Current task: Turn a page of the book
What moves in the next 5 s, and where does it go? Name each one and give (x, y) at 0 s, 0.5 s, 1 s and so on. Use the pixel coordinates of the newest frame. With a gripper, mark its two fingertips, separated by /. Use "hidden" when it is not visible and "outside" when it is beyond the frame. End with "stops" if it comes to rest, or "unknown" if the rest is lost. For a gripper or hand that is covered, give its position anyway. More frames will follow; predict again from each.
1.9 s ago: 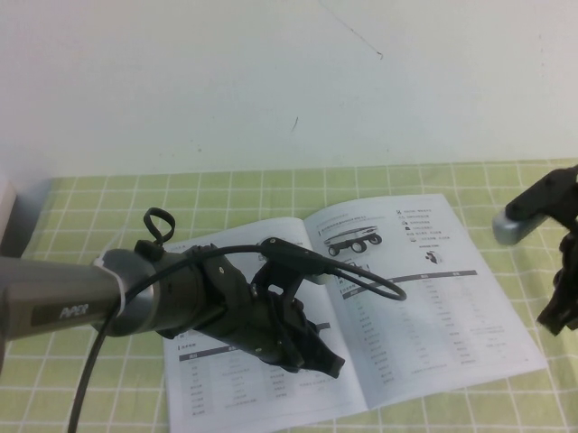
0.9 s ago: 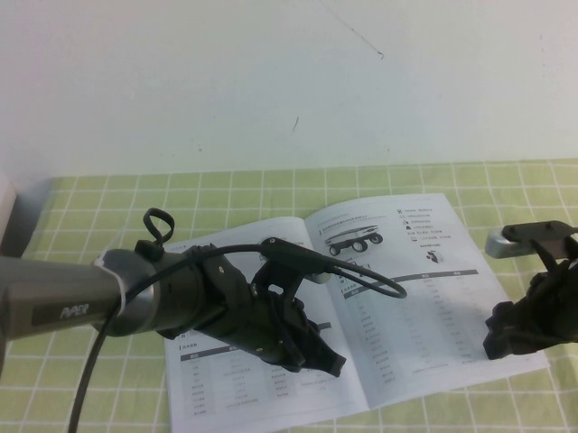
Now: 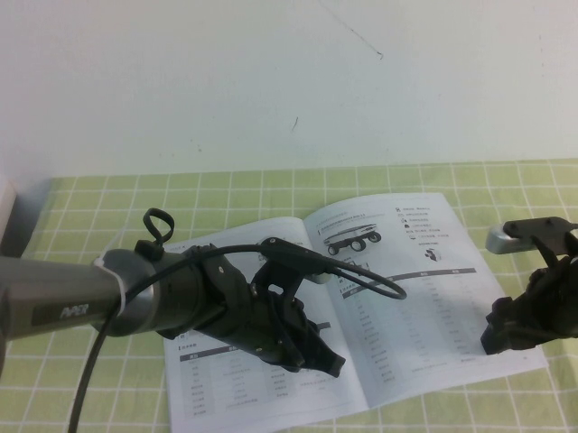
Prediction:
open white book: (349, 312) (349, 305) (348, 304) (346, 302) (341, 299) stops
robot's left gripper: (321, 354)/(321, 354) (321, 354)/(321, 354) (322, 353)/(322, 353) (322, 353)/(322, 353) (326, 332)/(326, 332) (449, 364)/(449, 364) (452, 385)/(452, 385) (479, 372)/(479, 372) (477, 376)/(477, 376) (469, 357)/(469, 357) (455, 360)/(455, 360)
robot's right gripper: (482, 349)/(518, 342) (468, 346)/(501, 340) (457, 343)/(488, 338) (445, 345)/(473, 341) (440, 343)/(464, 340) (437, 343)/(461, 340) stops

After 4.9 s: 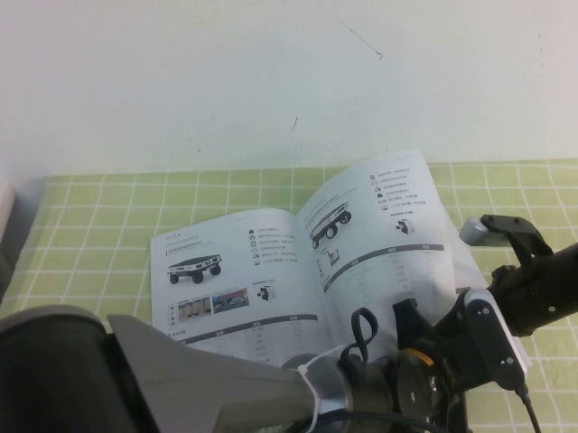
robot's left gripper: (456, 359)/(457, 359) (456, 361)/(456, 361) (456, 363)/(456, 363) (456, 363)/(456, 363) (456, 363)/(456, 363) (450, 352)/(451, 352) (375, 294)/(375, 294) (326, 276)/(326, 276) (403, 258)/(403, 258) (369, 225)/(369, 225) (317, 262)/(317, 262)
robot's right gripper: (435, 342)/(458, 339) (443, 341)/(462, 338) (469, 313)/(482, 309) (493, 280)/(497, 279) (479, 291)/(479, 291) (473, 301)/(474, 301) (475, 303)/(475, 303) (479, 309)/(479, 309) (498, 318)/(498, 318) (528, 349)/(528, 349) (526, 263)/(526, 263)

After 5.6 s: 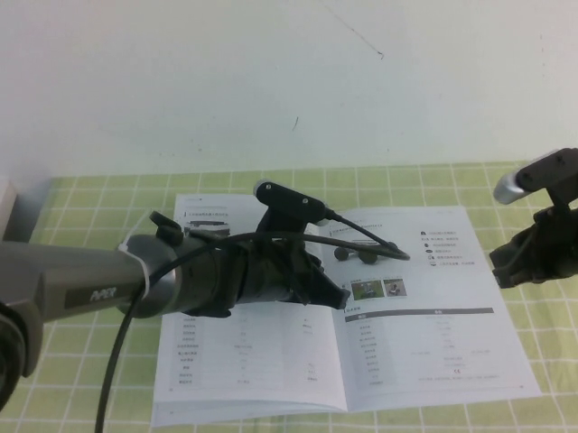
robot's left gripper: (316, 272)/(317, 272) (321, 281)/(321, 281) (314, 162)/(314, 162) (275, 195)/(275, 195) (251, 167)/(251, 167) (176, 162)/(176, 162) (33, 249)/(33, 249) (27, 253)/(27, 253) stops
robot's right gripper: (493, 263)/(493, 263) (469, 250)/(469, 250) (442, 263)/(442, 263) (465, 300)/(465, 300) (478, 250)/(478, 250) (563, 166)/(563, 166) outside outside outside outside outside

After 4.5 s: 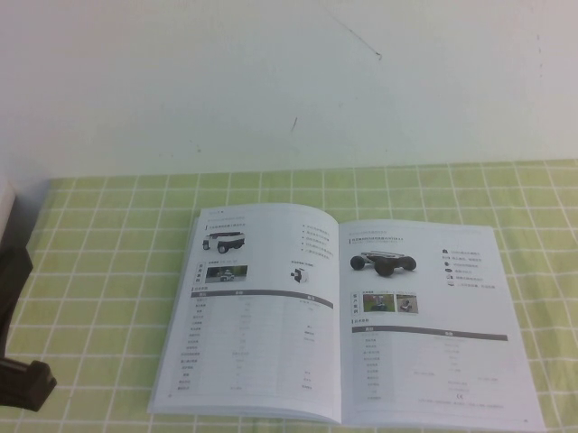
robot's left gripper: (27, 253)/(27, 253) (27, 253)/(27, 253) (27, 253)/(27, 253) (21, 252)/(21, 252) (46, 302)/(46, 302) outside outside stops

